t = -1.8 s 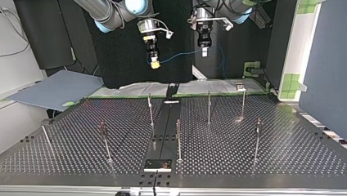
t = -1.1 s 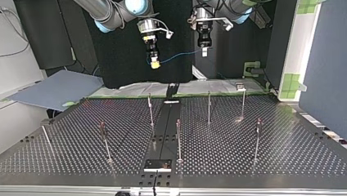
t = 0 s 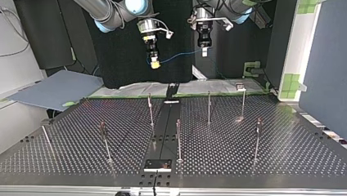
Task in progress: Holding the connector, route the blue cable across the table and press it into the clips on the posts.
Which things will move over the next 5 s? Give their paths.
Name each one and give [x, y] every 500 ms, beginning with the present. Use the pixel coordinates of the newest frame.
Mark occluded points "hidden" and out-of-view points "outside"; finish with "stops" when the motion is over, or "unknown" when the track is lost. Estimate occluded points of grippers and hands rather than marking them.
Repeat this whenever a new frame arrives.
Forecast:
robot's right gripper: [156, 65] [156, 65] [156, 65] [156, 65] [156, 65] [156, 65] [156, 65] [155, 63] [154, 58] [158, 60] [166, 72]

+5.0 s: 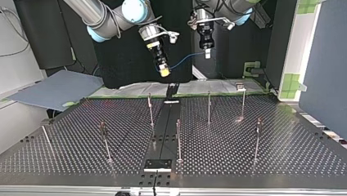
blue cable with connector: [194, 54] [201, 62] [208, 70] [218, 77] [227, 85] [234, 94] [241, 103] [244, 108] [248, 113] [251, 117] [251, 117]
robot's left gripper: [208, 58] [219, 68] [231, 76] [244, 86] [258, 94] [264, 105] [272, 114] [278, 123] [283, 130] [282, 130] [279, 122]
robot's right gripper: [166, 72] [171, 82] [176, 86] [185, 91] [188, 98] [195, 103] [201, 113] [207, 121] [211, 125] stops

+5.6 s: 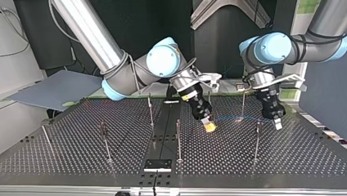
blue cable with connector: [250, 117] [248, 120] [246, 122] [245, 123] [245, 122] [245, 120] [245, 120] [243, 121] [242, 121] stops
robot's left gripper: [280, 128] [279, 139] [283, 140] [279, 137] [277, 132] [272, 118] [267, 110] [254, 111] [248, 119] [245, 129] [244, 132]
robot's right gripper: [211, 124] [207, 127] [203, 132] [203, 133] [203, 131] [204, 127] [203, 127] [200, 128] [198, 129] [197, 129] [196, 130]

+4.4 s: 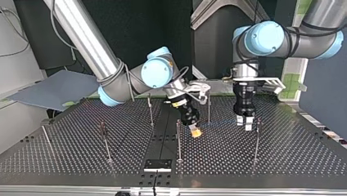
blue cable with connector: [241, 121] [240, 122] [239, 120] [239, 115] [234, 103] [230, 94] [230, 92] [232, 91] [232, 94] [231, 97] [230, 99]
robot's left gripper: [245, 127] [244, 132] [246, 130] [247, 124] [240, 109] [232, 98] [229, 97] [225, 94] [223, 96] [223, 103] [226, 113]
robot's right gripper: [197, 129] [196, 130] [196, 130] [197, 128] [193, 118] [190, 106] [188, 98] [186, 95] [182, 98] [179, 100] [172, 106]

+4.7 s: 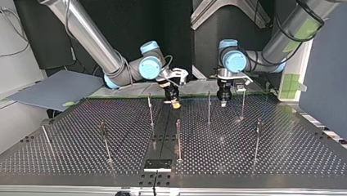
blue cable with connector: [231, 99] [229, 100] [227, 101] [225, 103] [223, 104] [220, 104] stops
robot's left gripper: [224, 106] [227, 116] [228, 118] [226, 113] [223, 101] [217, 93] [201, 90] [191, 92] [193, 103] [195, 109] [195, 108]
robot's right gripper: [177, 102] [171, 109] [169, 111] [168, 111] [168, 111] [167, 111] [163, 112] stops

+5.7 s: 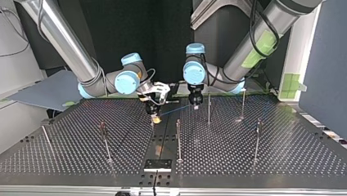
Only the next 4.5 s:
blue cable with connector: [217, 103] [214, 104] [210, 105] [207, 106] [205, 107] [205, 112] [203, 122] [202, 131] [200, 137] [197, 137]
robot's left gripper: [197, 108] [194, 110] [194, 111] [196, 110] [197, 116] [196, 120] [198, 130] [209, 142] [208, 147] [208, 147]
robot's right gripper: [158, 116] [155, 121] [152, 119] [146, 122] [142, 124] [142, 125] [141, 127] [136, 132] [128, 136] [125, 137]

